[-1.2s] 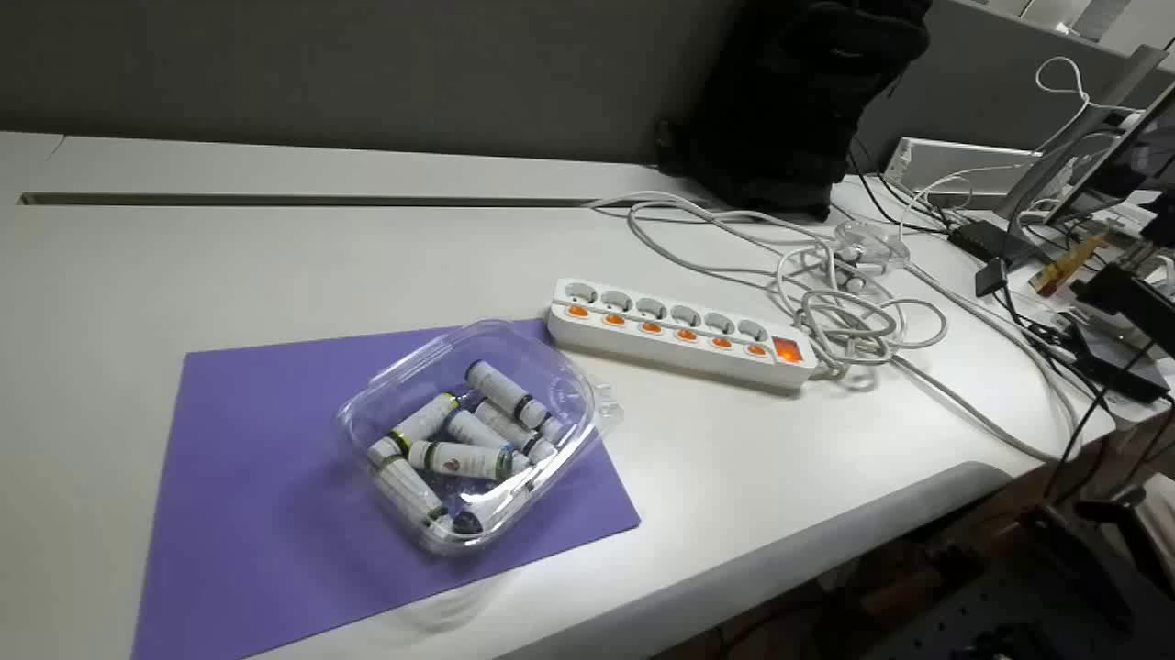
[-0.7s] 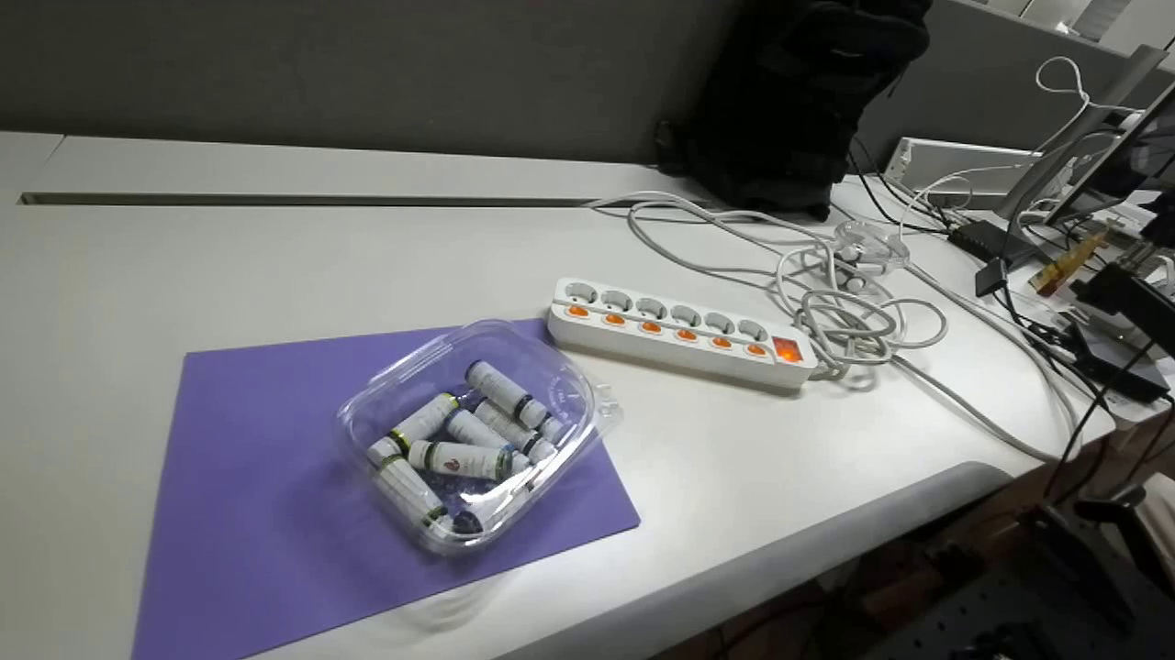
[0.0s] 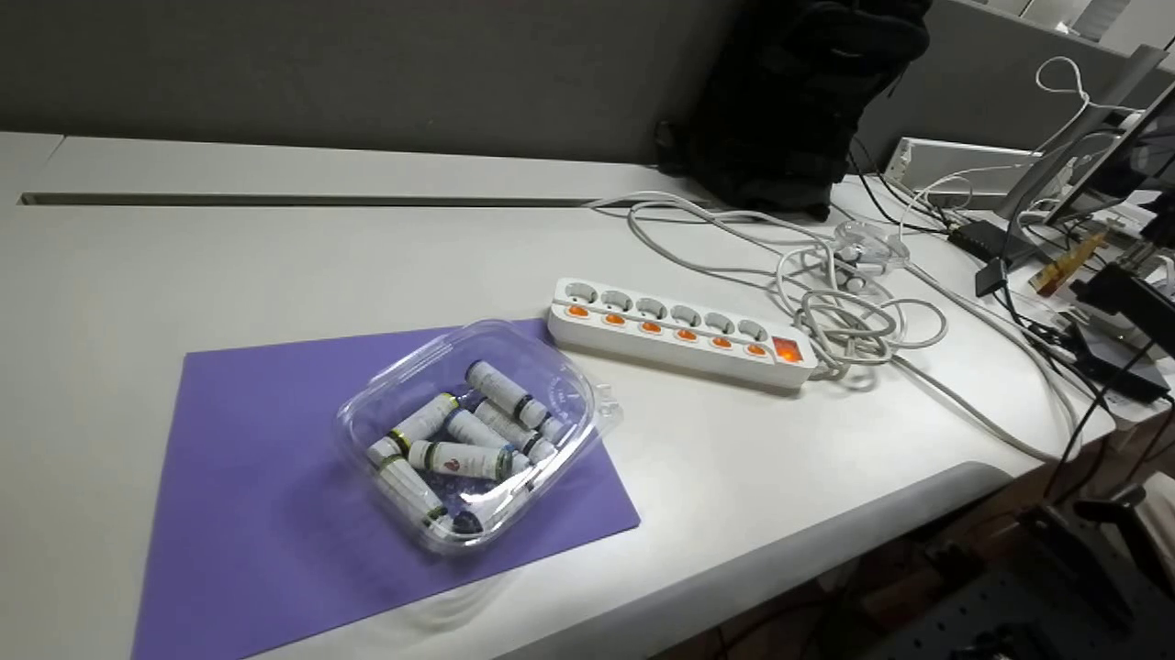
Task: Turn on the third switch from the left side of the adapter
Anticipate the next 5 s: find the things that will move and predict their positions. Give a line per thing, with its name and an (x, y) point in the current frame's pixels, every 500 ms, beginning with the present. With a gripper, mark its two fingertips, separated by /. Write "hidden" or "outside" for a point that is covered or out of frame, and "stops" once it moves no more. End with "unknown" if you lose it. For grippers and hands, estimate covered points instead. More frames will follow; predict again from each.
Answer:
black two-finger gripper: outside outside (723, 242)/(788, 244) (705, 258)/(746, 259) (683, 276)/(698, 278) (671, 288)/(679, 289) (664, 302)/(672, 303) (660, 321)/(667, 323) (655, 333)/(662, 335) (647, 335)/(654, 337) (643, 334)/(650, 335)

